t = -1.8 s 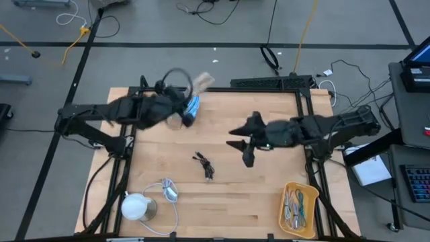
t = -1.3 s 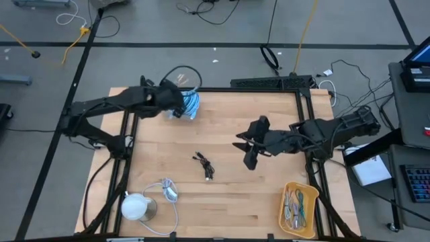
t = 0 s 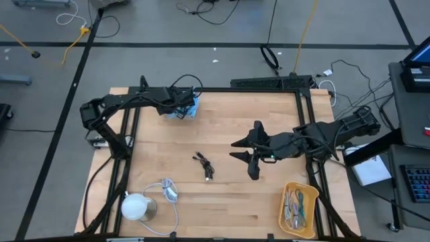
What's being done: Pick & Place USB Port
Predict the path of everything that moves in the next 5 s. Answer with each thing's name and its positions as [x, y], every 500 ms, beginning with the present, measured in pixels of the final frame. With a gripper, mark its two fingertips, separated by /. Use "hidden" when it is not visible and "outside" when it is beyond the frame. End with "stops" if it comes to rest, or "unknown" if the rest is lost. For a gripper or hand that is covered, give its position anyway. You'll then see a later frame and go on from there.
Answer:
black USB cable: [205, 166] [205, 166] [205, 166] [205, 166] [205, 166] [205, 166] [204, 166] [201, 167] [219, 168] [264, 177] [288, 195]
robot's left gripper: [165, 104]/[166, 104] [169, 102]/[174, 105] [167, 92]/[177, 96] [168, 91]/[176, 95] [161, 100]/[169, 107] [160, 102]/[167, 110] [159, 104]/[167, 113] [158, 104]/[166, 112] [158, 103]/[166, 111] stops
robot's right gripper: [229, 153]/[231, 146] [229, 153]/[231, 146] [231, 152]/[232, 145] [219, 153]/[222, 149] [208, 162]/[211, 160] [209, 164]/[213, 161] [207, 166]/[211, 163] [202, 165]/[203, 165] [203, 168]/[204, 168] [278, 185]/[279, 185] [304, 198]/[304, 198]

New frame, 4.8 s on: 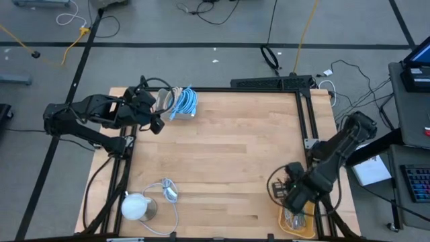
beige coiled cable: [173, 99] [173, 99] [173, 99] [173, 99] [173, 99] [173, 99] [172, 97] [171, 93] [169, 90] [169, 88] [171, 91]
black USB cable: [285, 190] [292, 204] [295, 205] [298, 207] stops
robot's left gripper: [156, 101]/[164, 110] [155, 102]/[163, 110] [155, 102]/[163, 111] [156, 103]/[163, 111] [164, 136]/[165, 140] [185, 134]/[185, 134] [187, 131]/[187, 131] [184, 122]/[184, 122] [181, 116]/[181, 116] [182, 113]/[182, 113] [203, 126]/[203, 126]
robot's right gripper: [290, 191]/[291, 191] [300, 204]/[301, 204] [300, 205]/[305, 204] [288, 183]/[293, 182] [236, 141]/[240, 139] [216, 148]/[218, 146] [219, 135]/[220, 135] [217, 133]/[217, 132] stops

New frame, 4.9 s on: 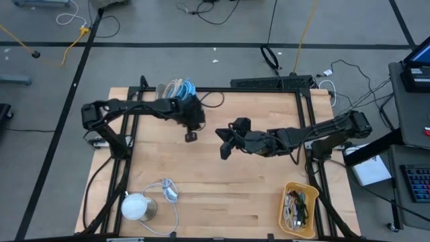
beige coiled cable: [171, 91] [171, 91] [169, 92] [167, 93] [162, 93] [159, 92] [158, 92] [158, 92] [158, 92] hidden [158, 92]
gray plastic bin: [175, 98] [175, 98] [174, 98] [172, 98] [167, 98] [164, 98] stops
blue coiled cable: [182, 95] [182, 95] [180, 95] [178, 95] [173, 95] [170, 95] stops
robot's left gripper: [199, 129]/[199, 129] [216, 114]/[216, 114] [204, 99]/[204, 99] [201, 101]/[201, 101] [194, 105]/[194, 105] [187, 101]/[187, 101] [207, 101]/[207, 102] [210, 98]/[211, 101] [207, 105]/[207, 106] [215, 115]/[215, 116] [218, 132]/[218, 133]
robot's right gripper: [216, 130]/[216, 130] [215, 130]/[216, 130] [215, 133]/[215, 132] [215, 133]/[215, 132] [215, 133]/[215, 132] [216, 133]/[216, 132] [215, 137]/[215, 136] [220, 156]/[220, 156] [223, 187]/[223, 187] [239, 214]/[239, 214] [255, 218]/[255, 218]

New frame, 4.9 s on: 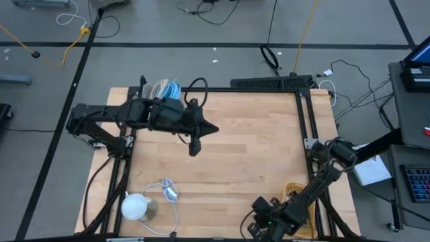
robot's left gripper: [219, 129]/[219, 130] [215, 139]/[215, 140] [213, 139]/[213, 140] [205, 135]/[205, 136] [173, 179]/[173, 179] [171, 176]/[171, 176] [168, 173]/[168, 173] [164, 172]/[164, 173] [172, 176]/[172, 177] stops
robot's right gripper: [255, 218]/[255, 218] [257, 219]/[257, 219] [266, 226]/[266, 226] [234, 204]/[234, 204] [237, 179]/[237, 179] [247, 190]/[247, 190] [236, 173]/[236, 173] [230, 162]/[230, 162] [257, 146]/[257, 146] [267, 145]/[267, 145] [266, 153]/[266, 153]

